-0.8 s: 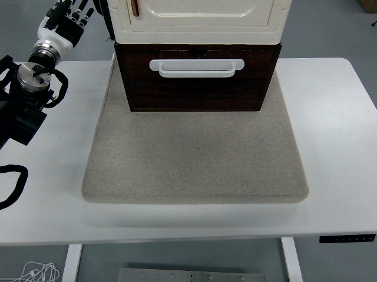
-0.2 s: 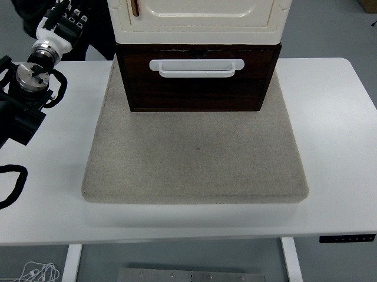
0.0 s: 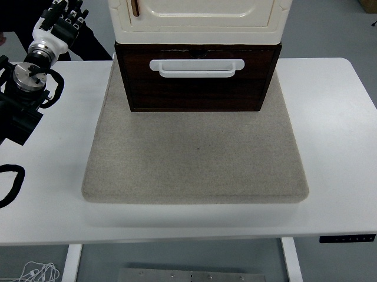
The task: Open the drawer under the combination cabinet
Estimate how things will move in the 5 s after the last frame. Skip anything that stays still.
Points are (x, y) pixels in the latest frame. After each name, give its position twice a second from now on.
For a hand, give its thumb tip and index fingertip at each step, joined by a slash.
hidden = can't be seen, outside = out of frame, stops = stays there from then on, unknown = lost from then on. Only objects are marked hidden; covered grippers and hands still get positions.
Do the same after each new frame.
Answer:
left robot hand: (63, 2)/(70, 0) outside outside outside outside (242, 95)/(278, 42) (221, 100)/(250, 53) (200, 98)/(220, 53) (198, 97)/(215, 55) (197, 101)/(213, 61) (196, 106)/(213, 68)

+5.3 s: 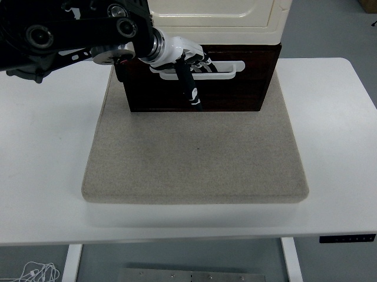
dark wooden drawer with white handle: (198, 66) (199, 69) (199, 71) (200, 74) (200, 78) stops
left robot hand: (200, 110)/(217, 73) (199, 117)/(219, 79) (199, 121)/(223, 84) (201, 124)/(228, 89) (202, 129)/(234, 95) (204, 128)/(238, 96) (225, 96)/(257, 61) (260, 31)/(283, 0) outside outside outside

